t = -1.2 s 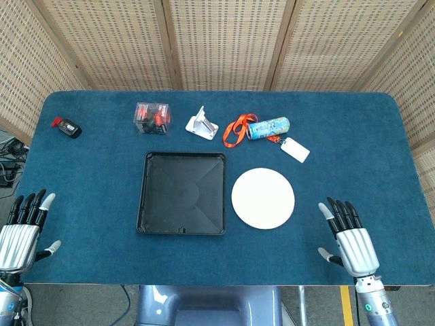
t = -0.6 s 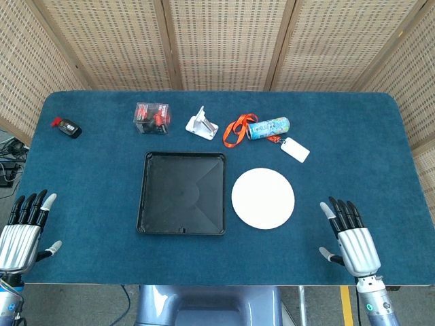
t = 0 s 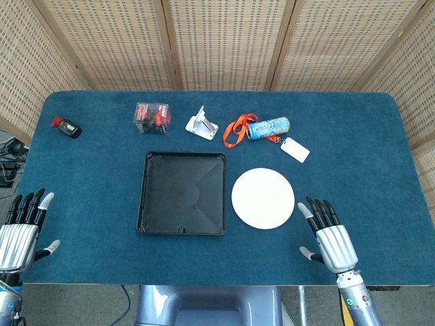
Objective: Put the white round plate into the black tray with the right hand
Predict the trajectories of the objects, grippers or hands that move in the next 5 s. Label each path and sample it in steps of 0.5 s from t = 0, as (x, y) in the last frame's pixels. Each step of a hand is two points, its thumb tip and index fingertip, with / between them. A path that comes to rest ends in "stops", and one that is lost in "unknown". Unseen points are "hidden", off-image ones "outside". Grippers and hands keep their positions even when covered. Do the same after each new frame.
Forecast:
white round plate: (263, 198) (263, 198) (263, 198) (263, 198) (262, 196) (262, 194) (262, 193) (263, 192) (266, 189) (264, 183) (244, 176)
right robot hand: (300, 248)/(298, 204) (273, 238)/(268, 204) (269, 233)/(264, 201) (267, 229)/(263, 199) (267, 225)/(264, 198) (269, 222)/(266, 202) (269, 220)/(268, 206) (269, 219)/(270, 208) (270, 216)/(273, 208) (267, 212)/(270, 204) (250, 207)/(251, 198)

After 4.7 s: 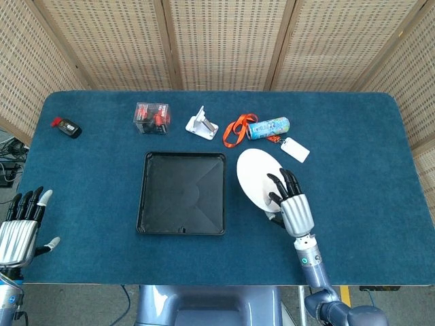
white round plate: (262, 181) (231, 173) (201, 184) (184, 186) (177, 190) (181, 195) stops
right robot hand: (266, 211)/(267, 202) (240, 204)/(240, 196) (209, 215)/(210, 206) (193, 215)/(193, 206) (183, 216)/(180, 202) (183, 218)/(173, 195) (181, 219)/(167, 190) (181, 223)/(164, 194) (191, 223)/(171, 195) (225, 218)/(211, 185) (265, 215)/(258, 177)

